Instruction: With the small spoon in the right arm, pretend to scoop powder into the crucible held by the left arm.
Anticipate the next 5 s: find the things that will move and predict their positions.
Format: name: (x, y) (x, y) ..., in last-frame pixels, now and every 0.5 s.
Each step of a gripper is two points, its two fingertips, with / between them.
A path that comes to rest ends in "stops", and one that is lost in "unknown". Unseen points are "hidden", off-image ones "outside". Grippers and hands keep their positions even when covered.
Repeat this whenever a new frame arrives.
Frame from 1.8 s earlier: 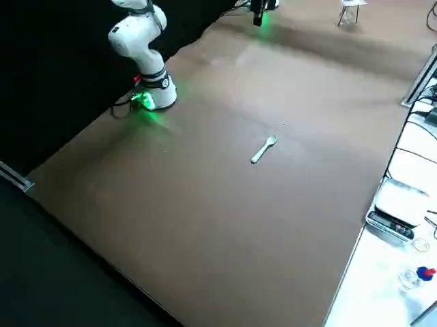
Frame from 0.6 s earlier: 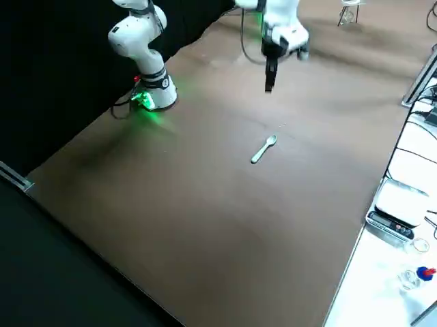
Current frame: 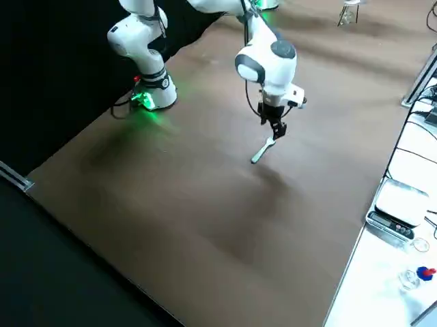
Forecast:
small white spoon: (264, 149) (264, 149) (263, 150) (262, 151) (260, 153) (260, 153) (260, 153) (260, 149) (262, 139) (264, 125) (271, 103)
left gripper: (262, 125)/(274, 140) (262, 145)/(276, 156) (259, 149)/(275, 159) (257, 151)/(273, 161) (255, 154)/(270, 163) (253, 156)/(267, 164) (251, 158)/(264, 165) (250, 156)/(261, 162) (251, 147)/(258, 151) (254, 132)/(257, 134) (261, 105)/(263, 108)

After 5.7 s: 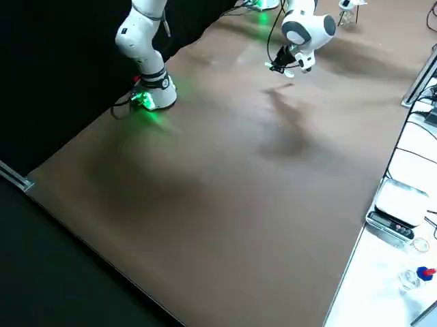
small white spoon: (281, 70) (295, 76) (305, 70) (309, 47) (312, 25) (314, 15) (315, 14) (315, 13) (310, 30) (304, 52) (297, 75)
small white crucible: (346, 5) (347, 5) (344, 8) (338, 15) (331, 21) (328, 24) (328, 25) (328, 25) (337, 19) (348, 12) (357, 6)
left gripper: (272, 65)/(271, 69) (286, 72)/(285, 76) (295, 67)/(295, 71) (298, 44)/(298, 48) (301, 21)/(301, 25) (302, 11)/(301, 14) (302, 9)/(301, 13) (301, 7)/(300, 11) (298, 25)/(296, 28) (293, 47)/(292, 51) (287, 72)/(286, 76)
right gripper: (344, 5)/(346, 6) (345, 5)/(347, 6) (342, 7)/(345, 8) (337, 11)/(339, 13) (331, 16)/(333, 18) (328, 19)/(330, 21) (327, 21)/(329, 22) (326, 23)/(328, 24) (334, 18)/(336, 19) (345, 11)/(347, 13) (354, 5)/(356, 7)

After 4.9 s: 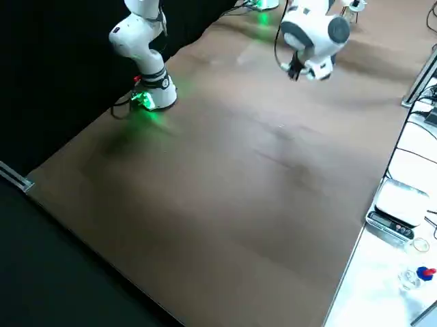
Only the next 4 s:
small white spoon: (298, 71) (285, 104) (274, 130) (269, 143) (267, 149) stops
left gripper: (290, 67)/(288, 71) (274, 105)/(275, 109) (263, 133)/(266, 137) (260, 147)/(264, 151) (262, 142)/(267, 149) (267, 119)/(273, 132) (272, 96)/(278, 116) (277, 70)/(281, 84) (282, 42)/(283, 47)

